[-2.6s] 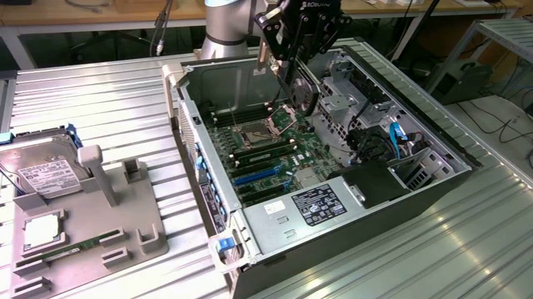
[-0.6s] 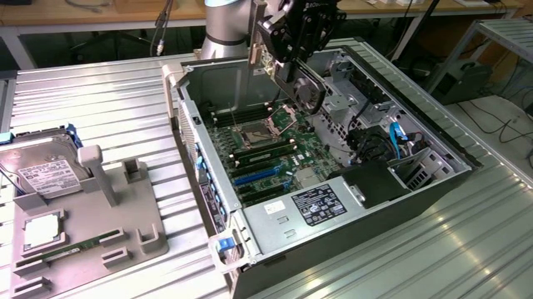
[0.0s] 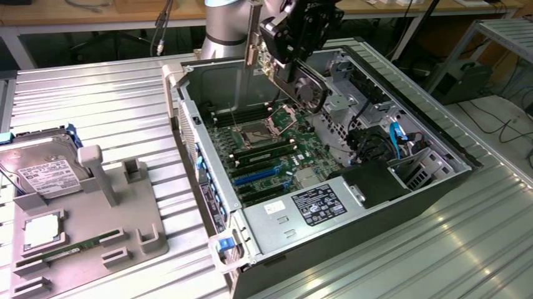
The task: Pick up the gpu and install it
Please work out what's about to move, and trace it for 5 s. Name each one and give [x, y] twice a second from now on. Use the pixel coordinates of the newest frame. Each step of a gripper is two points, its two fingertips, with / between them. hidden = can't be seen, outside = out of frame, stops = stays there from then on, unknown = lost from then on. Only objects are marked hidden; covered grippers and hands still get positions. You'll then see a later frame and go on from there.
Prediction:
gripper: [294, 74]/[286, 78] [294, 74]/[286, 78] [294, 74]/[287, 78] [295, 73]/[289, 79] [296, 73]/[291, 79] [296, 72]/[292, 79] [296, 72]/[293, 79] [297, 72]/[295, 79] [297, 72]/[296, 79] stops

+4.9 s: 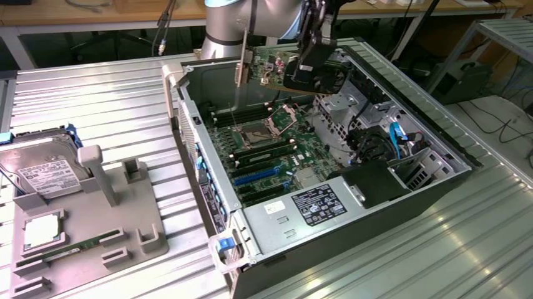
gripper: [299, 71]/[299, 79] [301, 71]/[302, 78] [302, 71]/[305, 78] [303, 71]/[306, 78] [303, 71]/[307, 78] [305, 70]/[309, 78] [306, 70]/[311, 77] [307, 70]/[312, 77] [306, 72]/[312, 79] [302, 74]/[307, 81] [297, 77]/[302, 84]

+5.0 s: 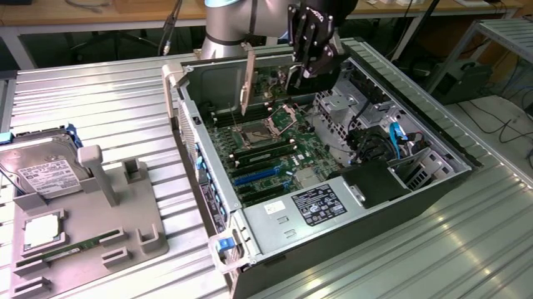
graphics card with black fan: [291, 80] [290, 84] [289, 88] [288, 92] [287, 96] [286, 99] [284, 103] [283, 105] [281, 108] [279, 110] [277, 113]
gripper: [297, 77]/[302, 84] [296, 81]/[300, 89] [295, 85]/[299, 92] [294, 88]/[298, 95] [293, 92]/[297, 99] [292, 94]/[296, 101] [291, 97]/[296, 104] [287, 100]/[292, 107] [284, 102]/[289, 109] [283, 106]/[287, 113] [282, 108]/[287, 115]

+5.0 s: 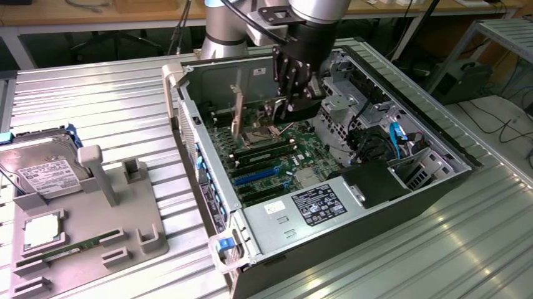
graphics card with black fan: [277, 113] [276, 115] [274, 117] [273, 119] [273, 120] [271, 121] [270, 123] [271, 124] stops
gripper: [282, 108]/[287, 115] [283, 111]/[288, 118] [281, 112]/[285, 119] [279, 114]/[284, 121] [279, 116]/[283, 123] [278, 116]/[283, 124] [277, 118]/[281, 125] [276, 120]/[281, 127] [277, 121]/[281, 128] stops

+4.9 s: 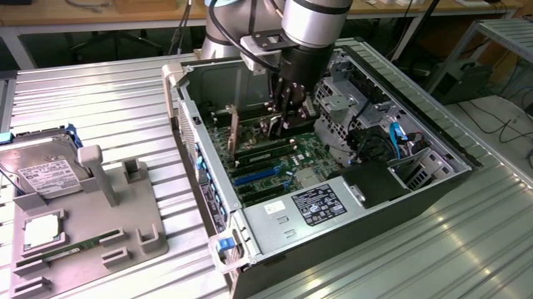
graphics card with black fan: [272, 128] [271, 130] [271, 132] [271, 134] [268, 137] [265, 140] [264, 142] [262, 144] [261, 145] stops
gripper: [278, 124]/[283, 132] [277, 126]/[281, 133] [277, 128]/[281, 135] [277, 129]/[281, 137] [274, 131]/[279, 139] [271, 135]/[275, 142] [269, 137]/[273, 144] [270, 139]/[274, 146] [270, 140]/[274, 147] stops

